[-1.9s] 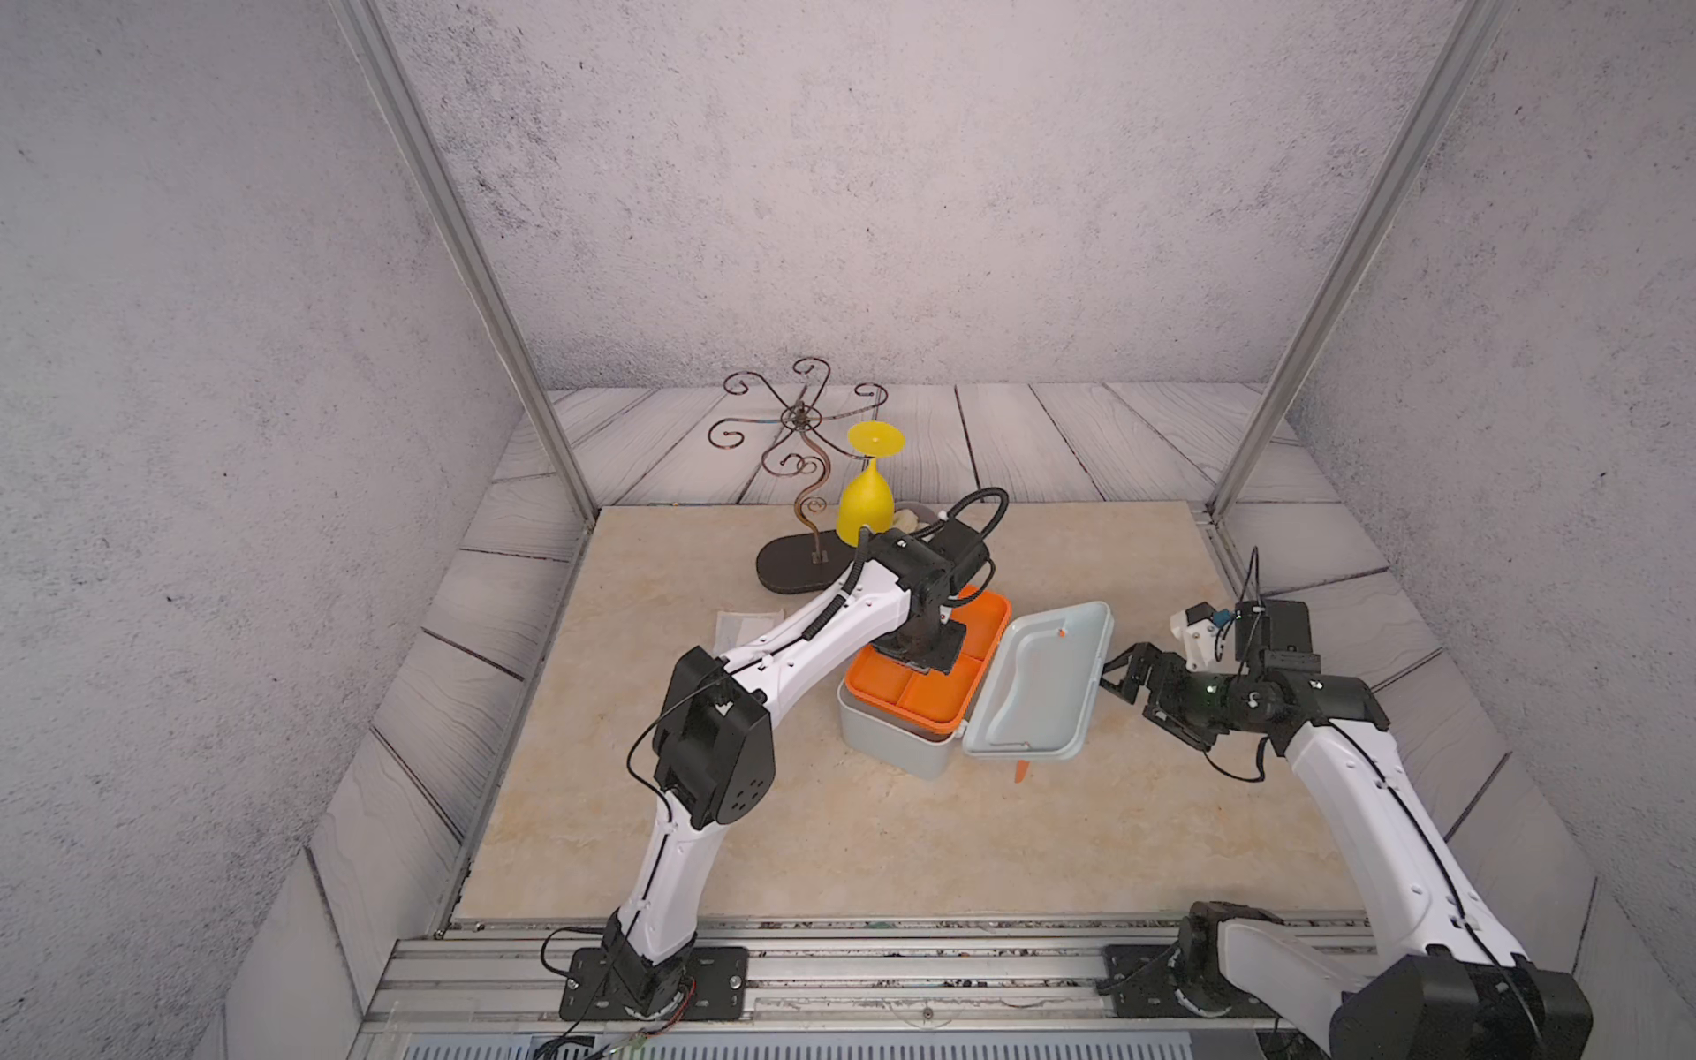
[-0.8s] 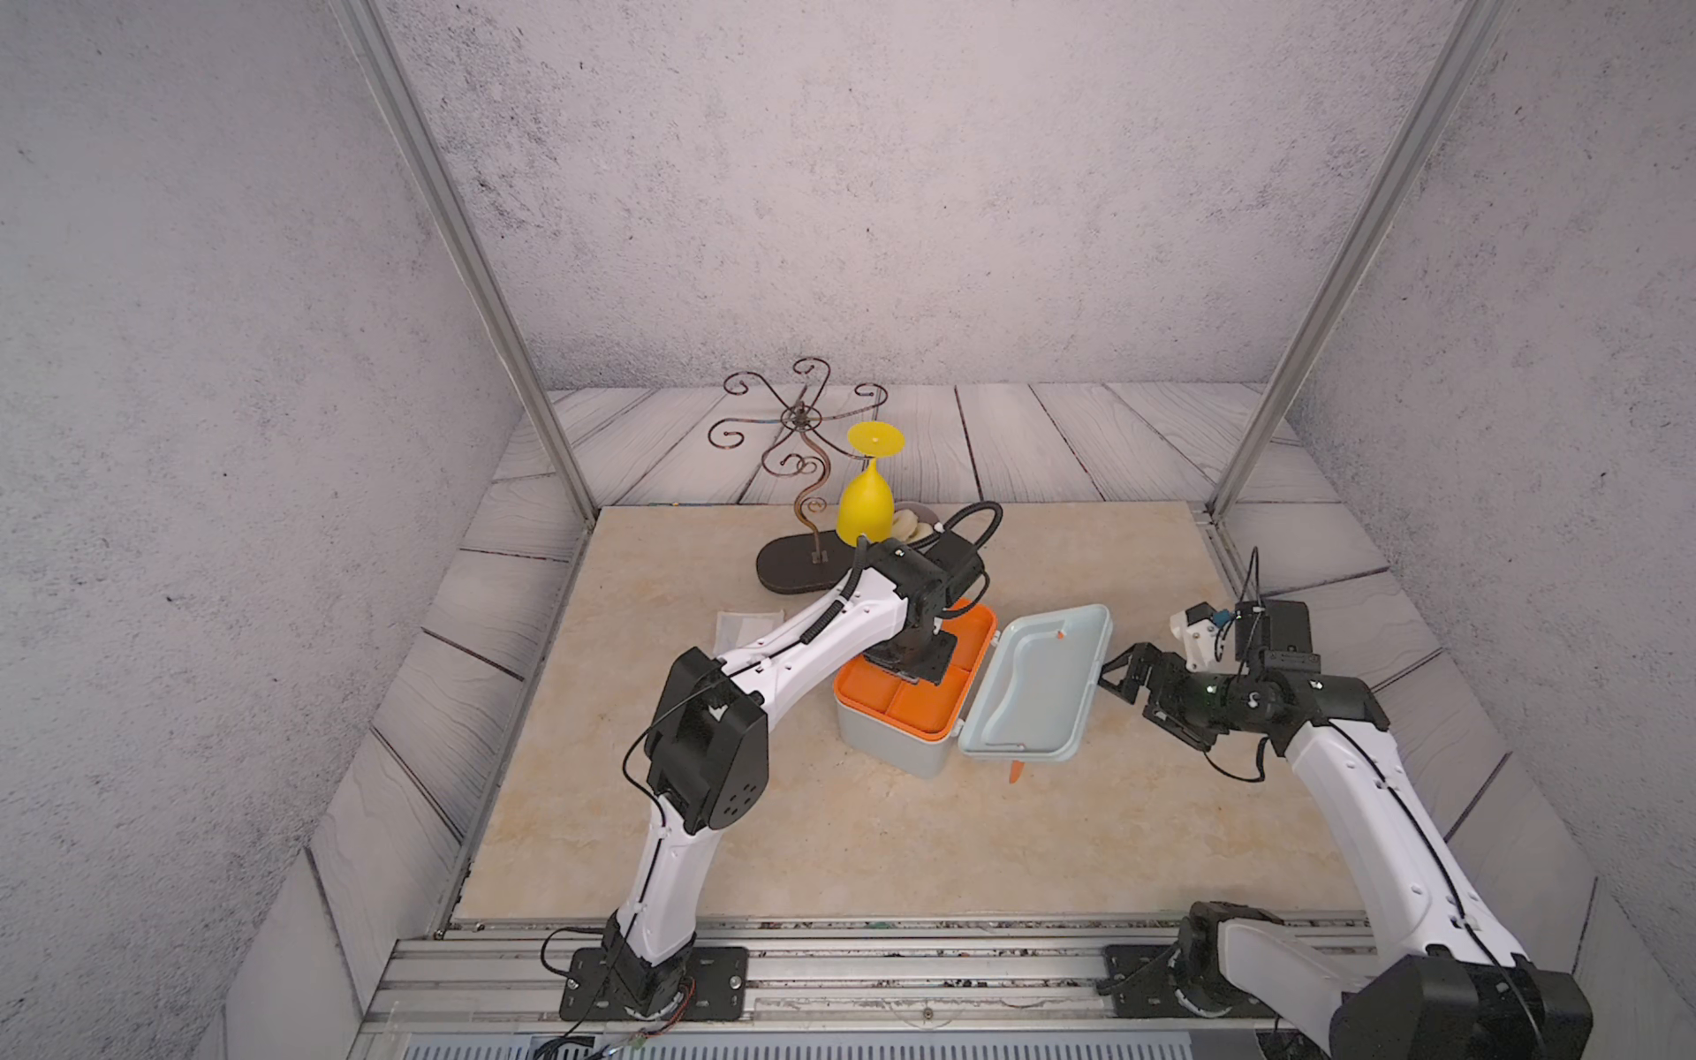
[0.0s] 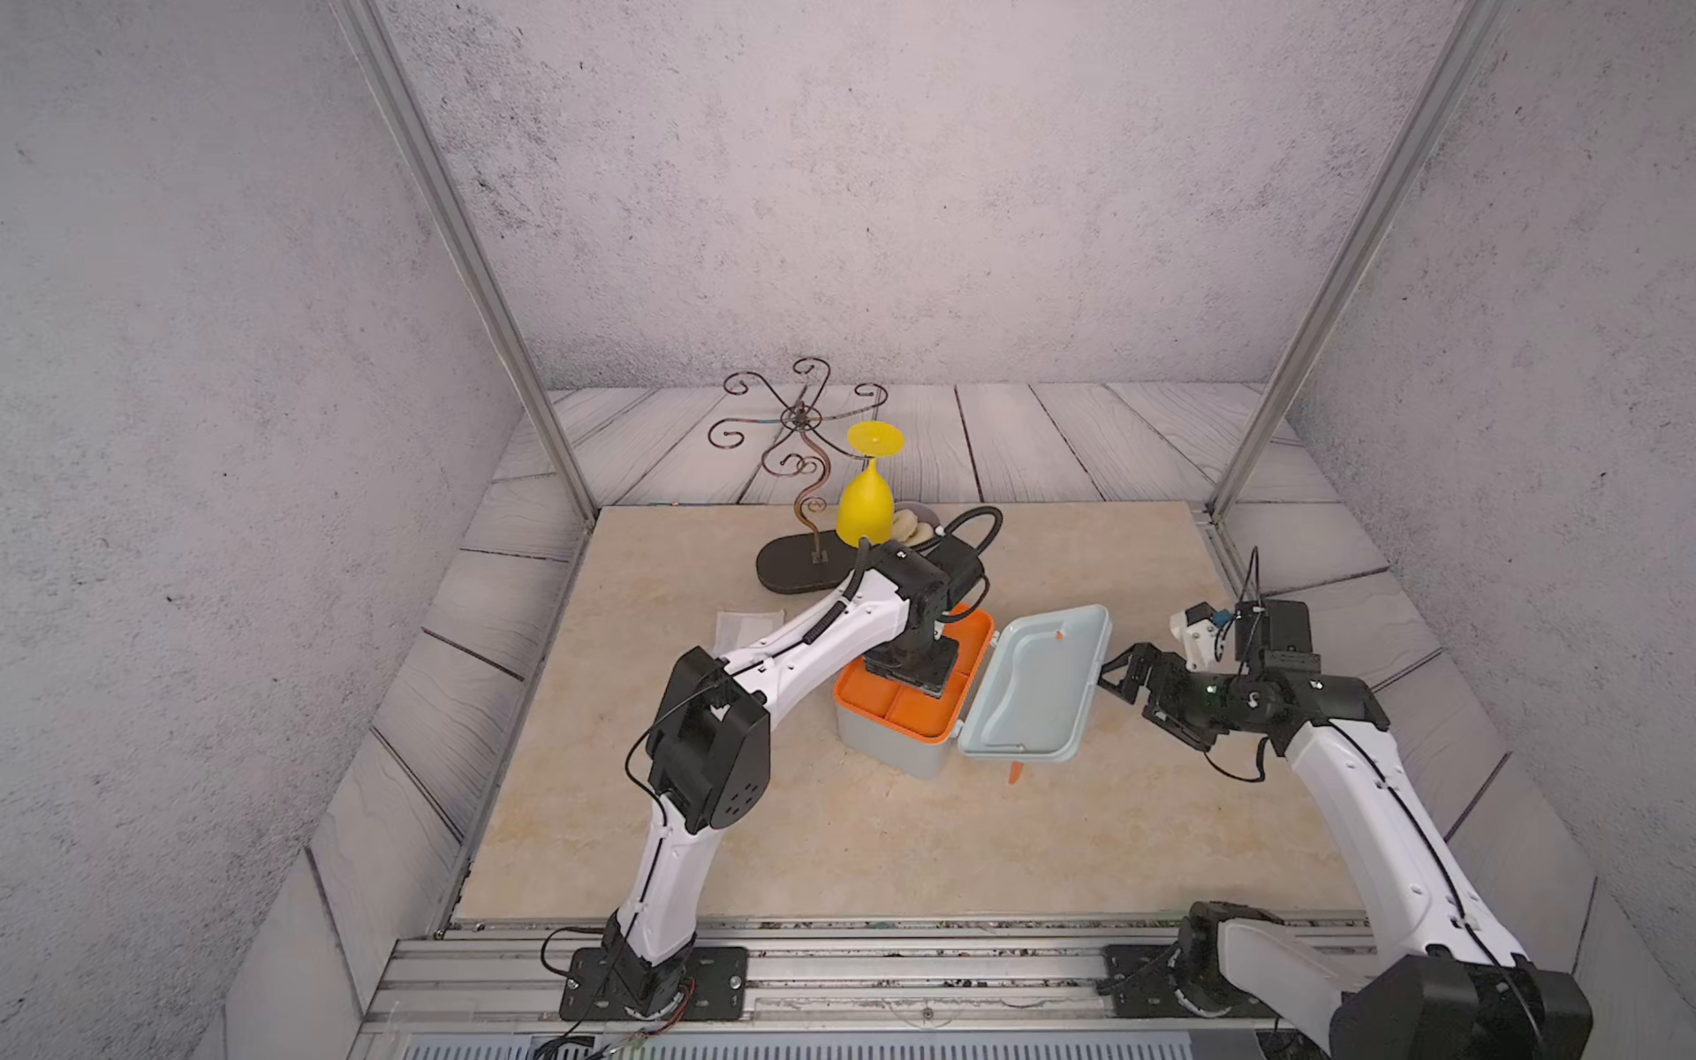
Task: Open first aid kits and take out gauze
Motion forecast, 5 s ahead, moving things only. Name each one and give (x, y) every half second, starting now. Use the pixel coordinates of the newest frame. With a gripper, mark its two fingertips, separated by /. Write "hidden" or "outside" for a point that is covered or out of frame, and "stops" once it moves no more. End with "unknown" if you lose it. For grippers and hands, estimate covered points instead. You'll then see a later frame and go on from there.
pale blue first aid box: (967, 689) (968, 690) (970, 699) (962, 696) (950, 692) (944, 669) stops
robot's left gripper: (895, 676)/(933, 691) (770, 608)/(793, 603) (787, 670)/(798, 666) (797, 669)/(806, 666) (811, 678)/(819, 674) (826, 687)/(833, 684) (844, 703)/(851, 699) (860, 726)/(867, 723) (811, 709)/(819, 705) (809, 682)/(816, 678) (822, 674)/(826, 671)
robot's right gripper: (1094, 676)/(1142, 711) (1095, 648)/(1139, 683) (1067, 636)/(1107, 667) (1131, 710)/(1140, 722) (1072, 707)/(1075, 716) (1051, 652)/(1054, 665) (998, 605)/(1005, 617) (952, 641)/(966, 650) (935, 644)/(953, 651) (934, 659)/(952, 666) (912, 634)/(924, 637)

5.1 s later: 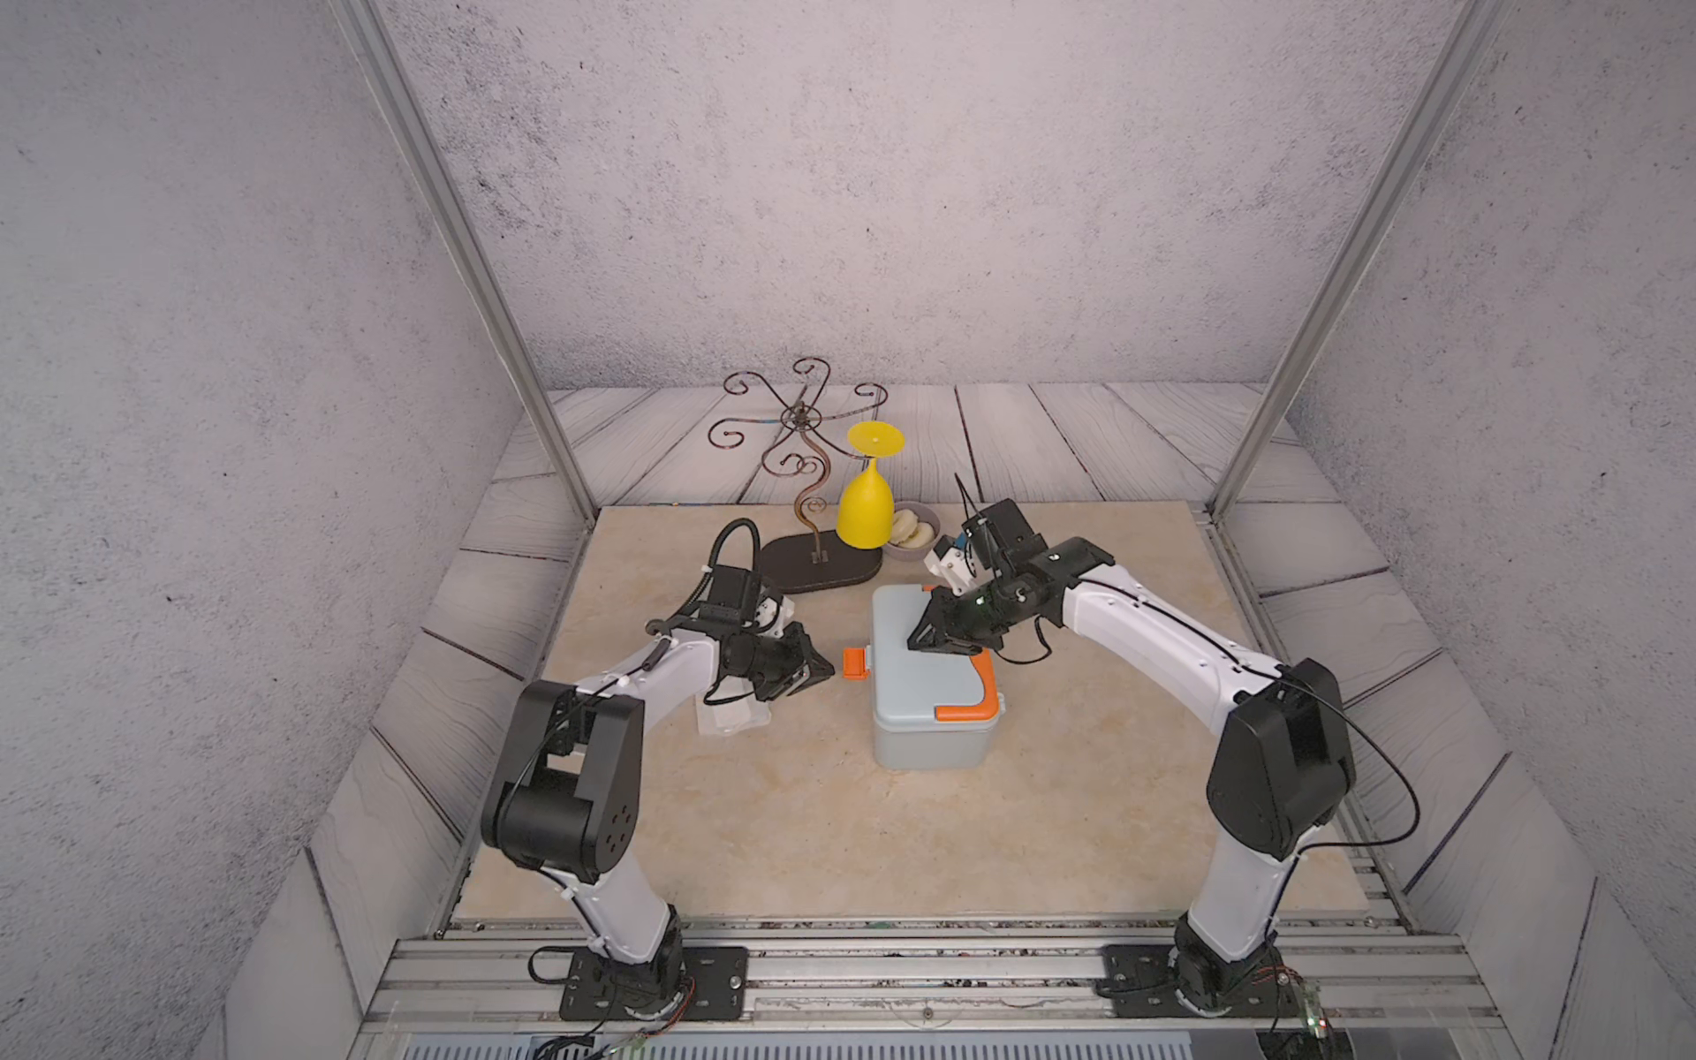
robot's left gripper: (829, 674)/(833, 670) (861, 655)/(863, 650) (859, 638)/(861, 634) (832, 650)/(844, 611) (871, 663)/(880, 617) (867, 654)/(880, 611) (841, 649)/(855, 607) (845, 646)/(855, 613) (866, 651)/(877, 617) (870, 660)/(881, 627) (880, 660)/(889, 633)

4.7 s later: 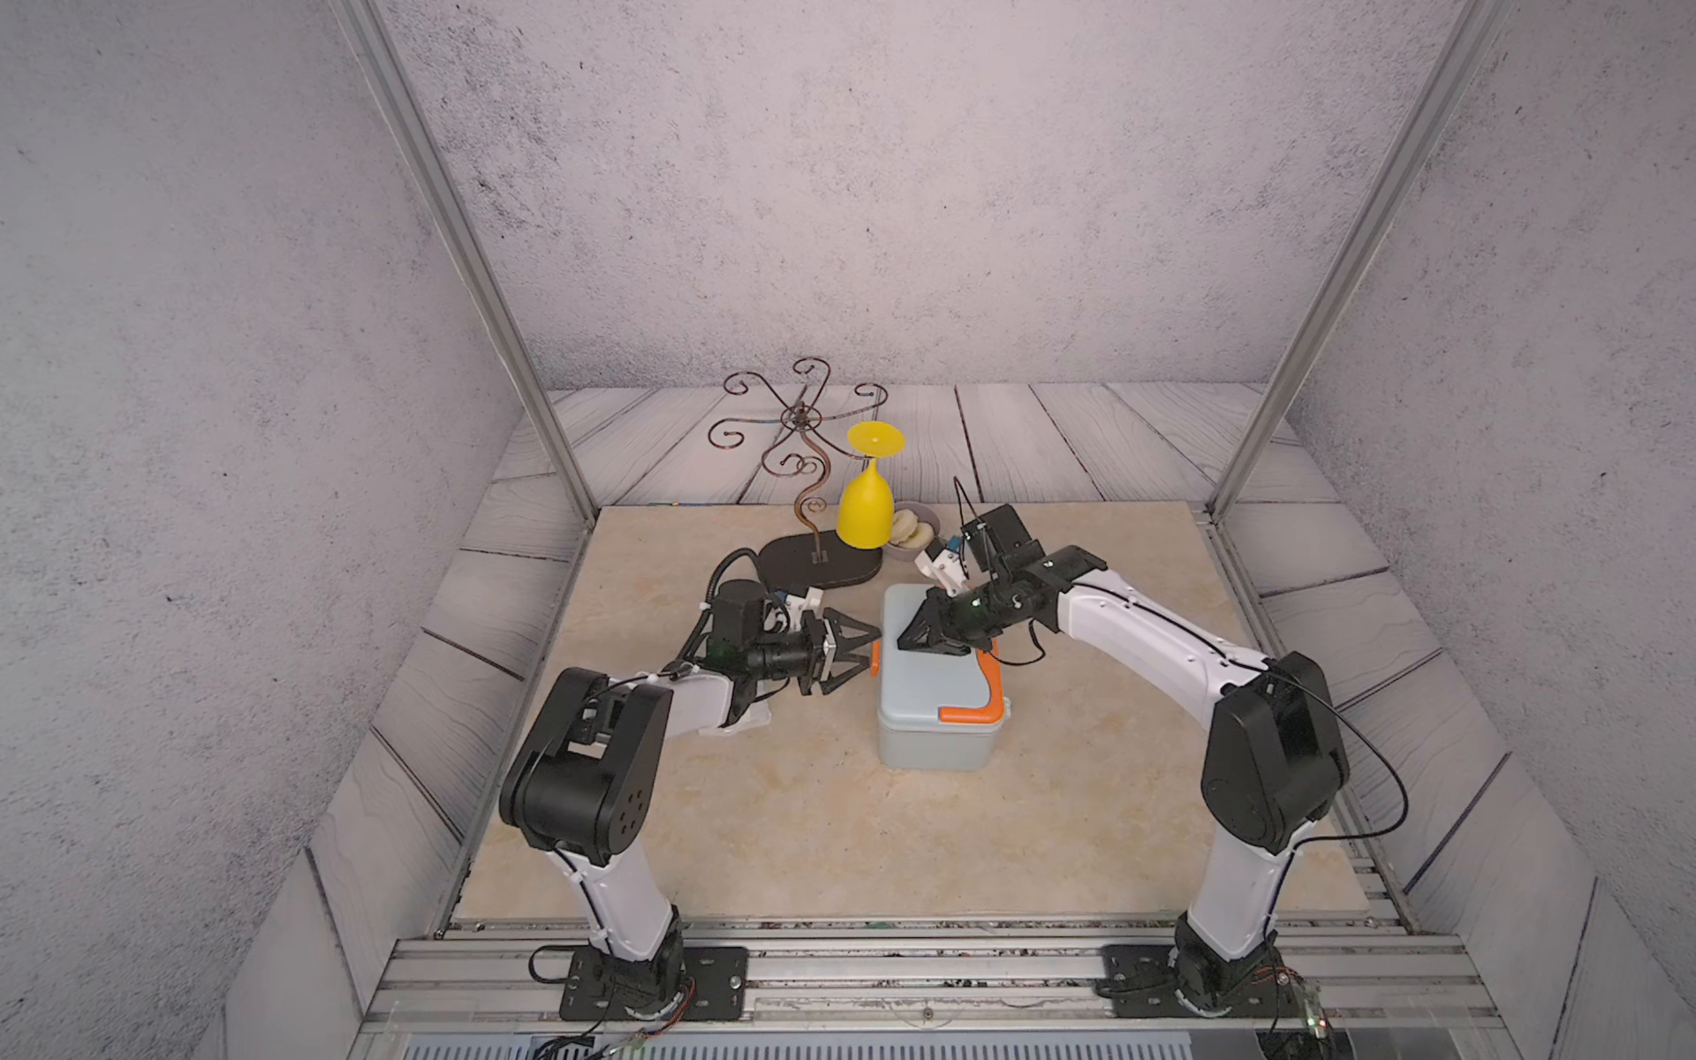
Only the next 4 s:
robot's left gripper: (872, 660)/(881, 632) (885, 660)/(894, 634) (837, 619)/(859, 583) (700, 625)/(761, 599) (650, 680)/(719, 671) (637, 655)/(702, 647) stops
robot's right gripper: (899, 645)/(907, 647) (899, 646)/(904, 647) (913, 620)/(946, 623) (1057, 600)/(1128, 598) (1141, 646)/(1212, 668) (1141, 645)/(1209, 663) (1116, 630)/(1183, 638) (1096, 654)/(1160, 653) unknown

